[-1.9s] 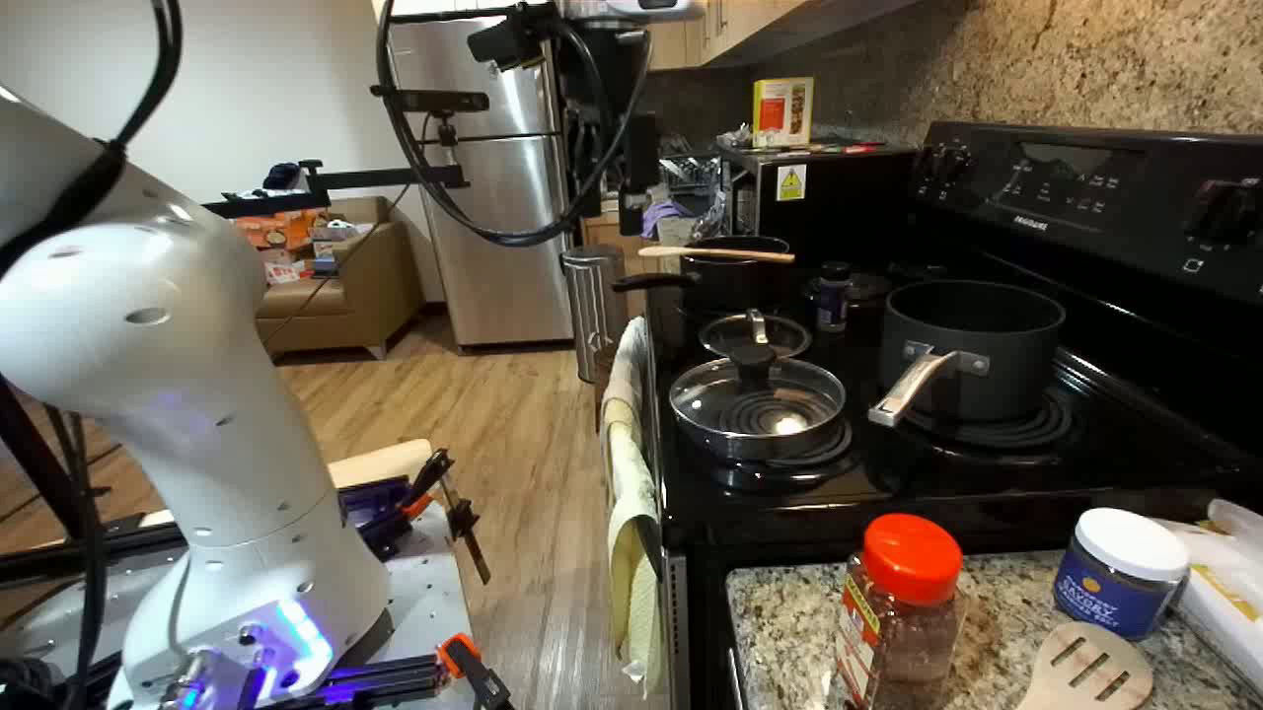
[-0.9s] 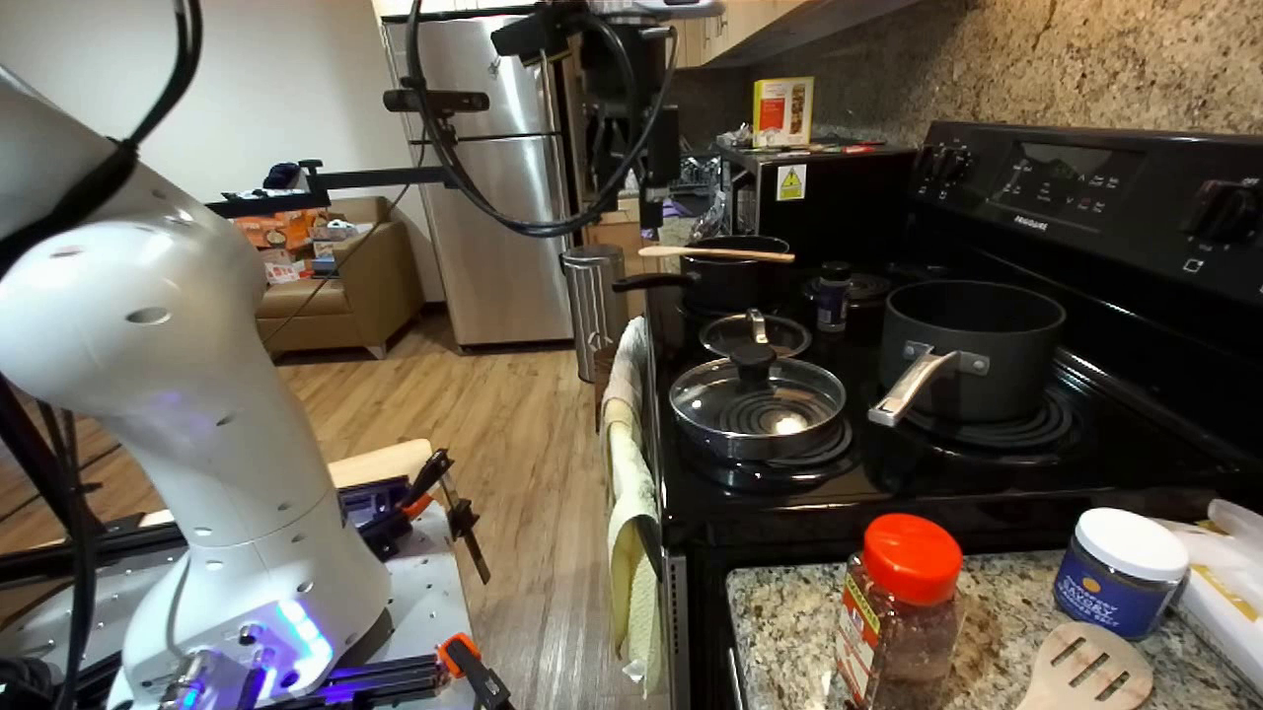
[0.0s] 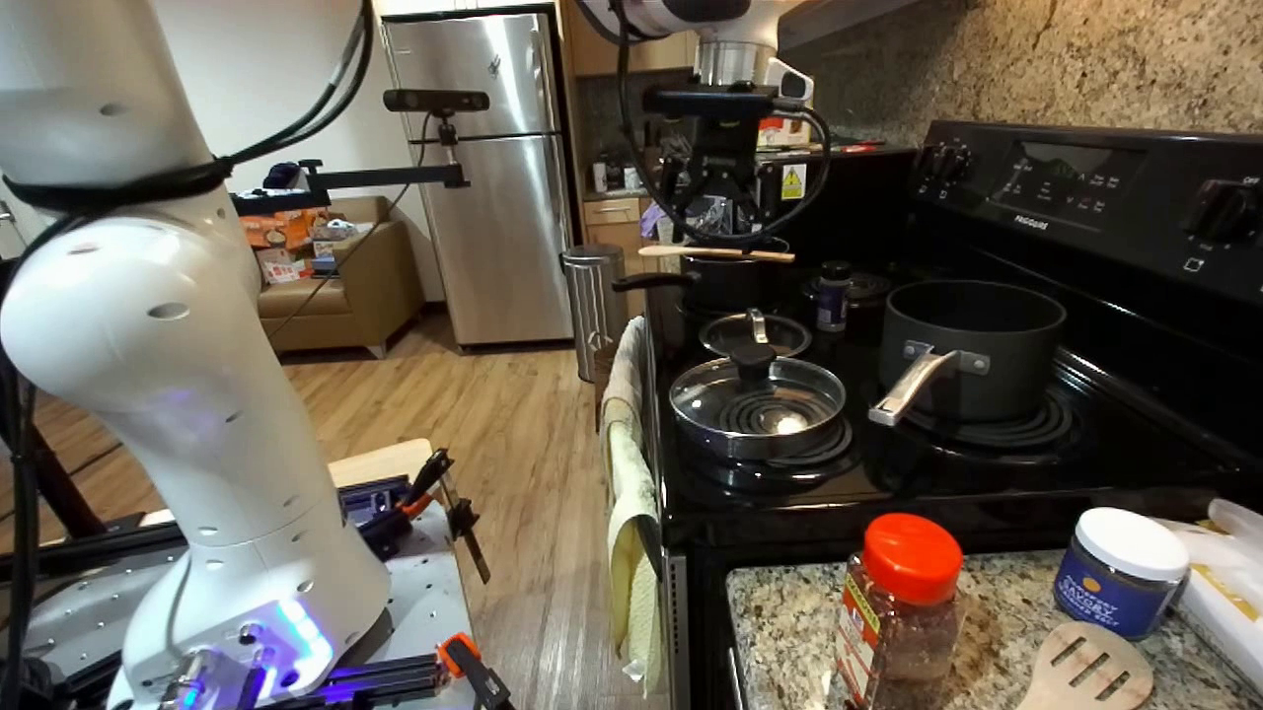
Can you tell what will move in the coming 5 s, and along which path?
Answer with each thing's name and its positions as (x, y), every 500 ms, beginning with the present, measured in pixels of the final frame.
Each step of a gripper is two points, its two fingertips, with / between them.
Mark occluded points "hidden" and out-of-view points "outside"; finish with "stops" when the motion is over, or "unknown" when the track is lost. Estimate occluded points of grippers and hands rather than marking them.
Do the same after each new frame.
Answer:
glass lid with metal handle: (754, 335) (754, 335) (754, 335) (754, 335) (754, 335) (754, 335) (754, 335) (752, 334) (749, 332) (750, 305) (776, 256)
gripper: (744, 254)/(681, 244) (742, 271)/(680, 261) (749, 273)/(688, 266) (771, 297)/(716, 295) (782, 310)/(734, 310) (793, 307)/(743, 306) (779, 322)/(729, 316) (761, 328)/(735, 324) (752, 327)/(741, 326) (751, 298)/(739, 296) (777, 247)/(764, 246)

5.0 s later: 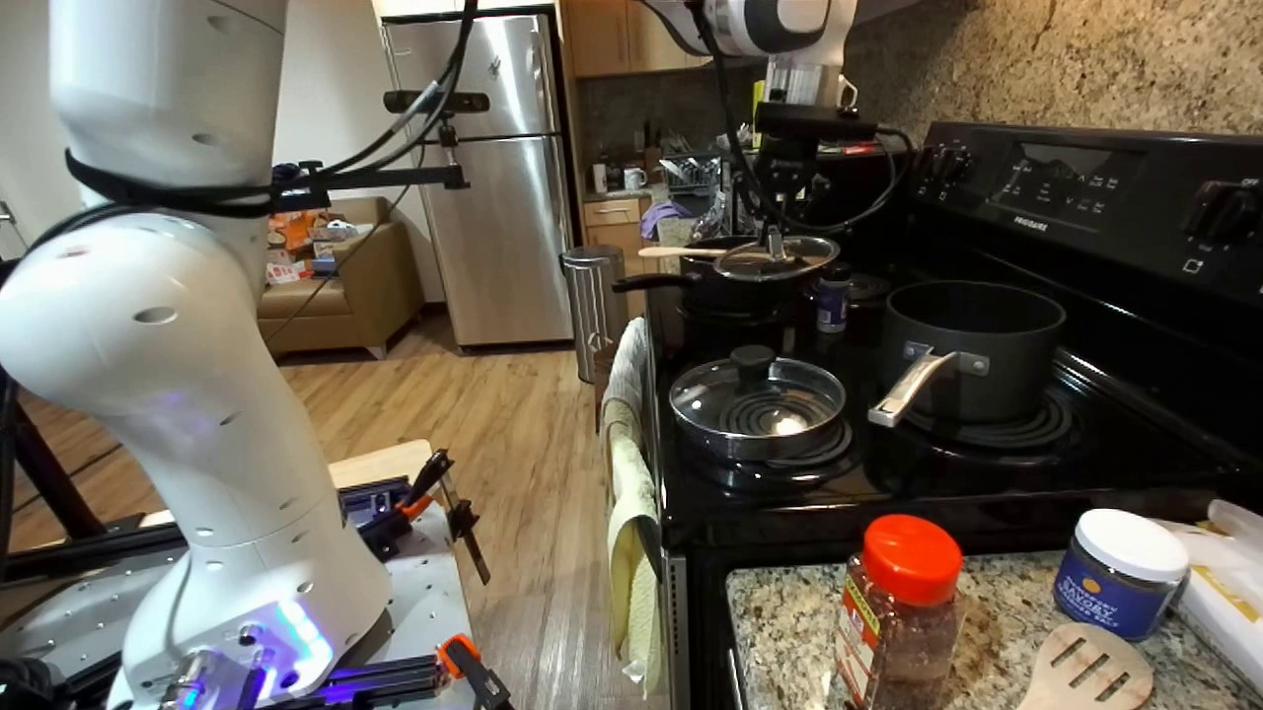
glass lid with metal handle: (776, 256) (822, 225) (859, 225) (896, 227) (932, 234) (959, 264) (970, 274) (983, 288) stops
gripper: (777, 247)/(764, 246) (820, 214)/(804, 213) (881, 206)/(863, 205) (875, 213)/(858, 211) (934, 219)/(915, 216) (956, 255)/(938, 251) (969, 265)/(950, 261) (984, 276)/(965, 272) stops

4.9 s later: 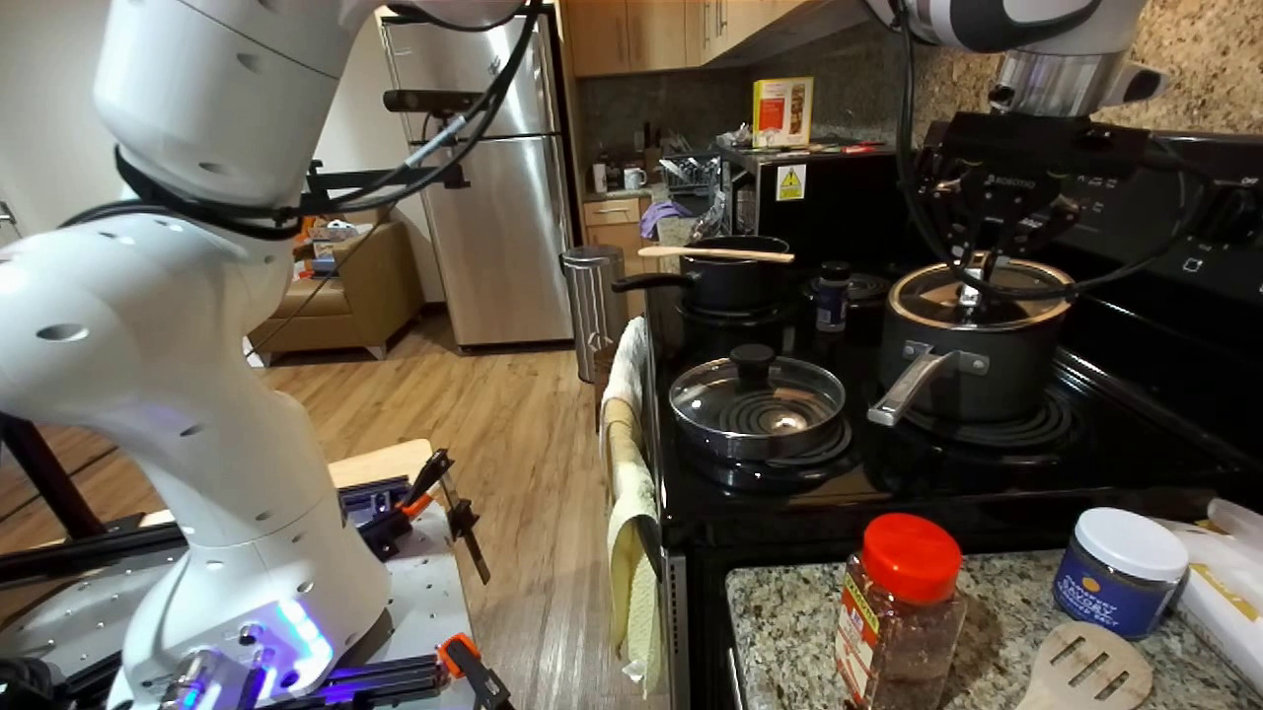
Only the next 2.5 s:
gripper: (981, 282)/(962, 278) (973, 287)/(954, 282) (994, 277)/(937, 263) (999, 206)/(912, 192) (943, 119)/(850, 116) (805, 124)/(730, 116)

